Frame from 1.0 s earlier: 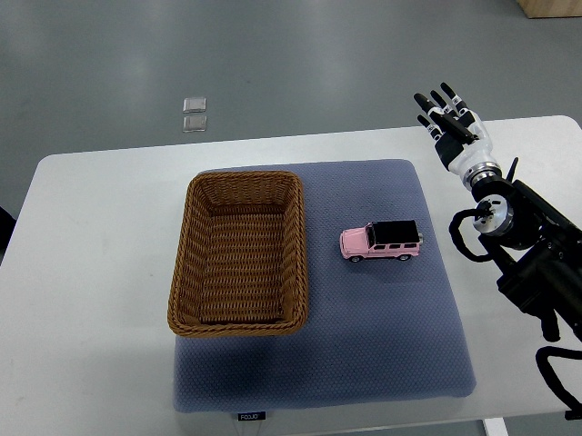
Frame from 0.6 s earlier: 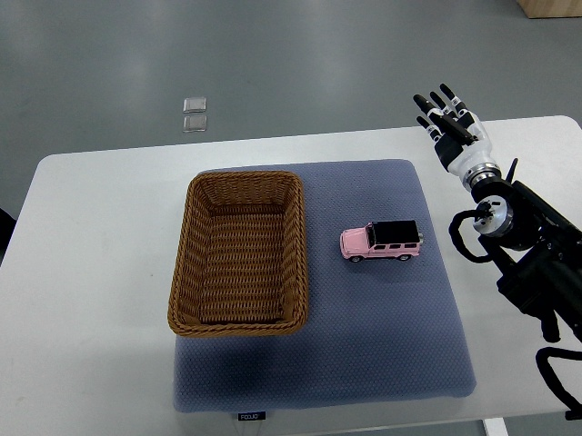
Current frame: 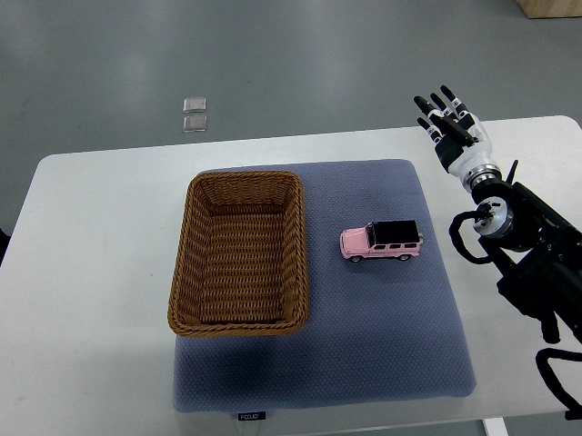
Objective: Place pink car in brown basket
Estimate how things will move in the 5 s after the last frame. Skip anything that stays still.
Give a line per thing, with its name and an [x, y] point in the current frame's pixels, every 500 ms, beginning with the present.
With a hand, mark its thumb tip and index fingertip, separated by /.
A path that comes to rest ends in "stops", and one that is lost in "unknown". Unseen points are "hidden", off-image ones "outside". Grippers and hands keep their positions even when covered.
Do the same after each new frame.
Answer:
pink toy car: [381, 241] [381, 241] [381, 241] [381, 241] [381, 241] [381, 241] [381, 241] [372, 239] [326, 228] [280, 216] [246, 222]
black and white robot hand: [432, 116]/[443, 87] [437, 108]/[448, 78] [406, 84]/[427, 35] [423, 186]/[396, 133] [412, 235]/[374, 188] [400, 243]/[362, 202] [401, 250]/[365, 214] [394, 253]/[359, 221] [351, 241]/[313, 207] [309, 229]/[268, 192] [273, 231]/[232, 194]

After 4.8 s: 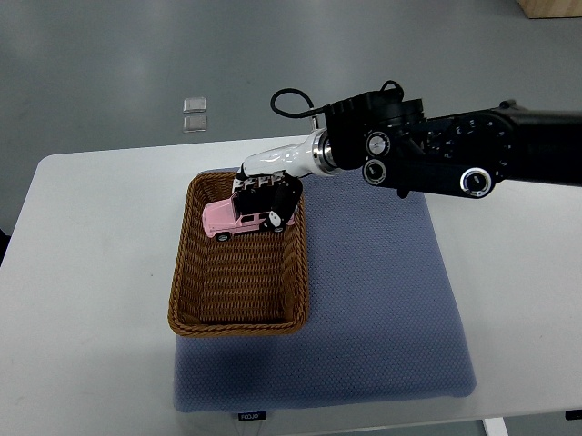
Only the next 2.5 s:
pink toy car: [247, 215] [245, 233] [242, 251] [240, 265] stops
black and white robot hand: [276, 226]/[236, 190] [269, 238]/[226, 201] [261, 250]/[217, 211] [246, 239]/[206, 195] [346, 163]/[328, 122] [425, 103]/[425, 64]

